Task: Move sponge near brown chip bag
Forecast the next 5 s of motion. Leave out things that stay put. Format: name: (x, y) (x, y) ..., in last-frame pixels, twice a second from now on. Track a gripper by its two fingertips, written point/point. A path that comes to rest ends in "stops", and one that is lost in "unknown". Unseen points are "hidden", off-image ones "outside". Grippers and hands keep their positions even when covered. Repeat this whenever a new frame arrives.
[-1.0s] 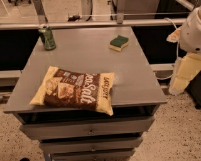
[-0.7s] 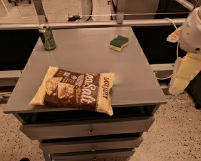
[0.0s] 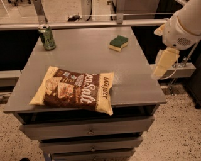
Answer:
green and yellow sponge: (119, 43) (119, 43) (119, 43) (119, 43) (119, 43) (119, 43) (120, 43) (121, 40) (124, 34) (128, 47) (132, 65)
robot gripper with yellow fingers: (155, 78)/(155, 33) (139, 60)/(149, 23) (127, 49)/(145, 22) (118, 46)/(138, 26) (115, 48)/(134, 31) (113, 51)/(132, 34) (114, 50)/(129, 36) (117, 47)/(129, 35) (122, 42)/(132, 28) (129, 55)/(133, 39) (138, 72)/(134, 55)

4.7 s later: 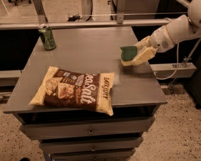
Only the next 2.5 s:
green and yellow sponge: (129, 56) (133, 70) (132, 78) (129, 82) (128, 83) (129, 85)
robot gripper with yellow fingers: (133, 63)/(133, 47) (141, 77)/(134, 59) (142, 85)/(132, 65) (140, 89)/(128, 67) (143, 91)/(126, 63) (147, 92)/(126, 58)

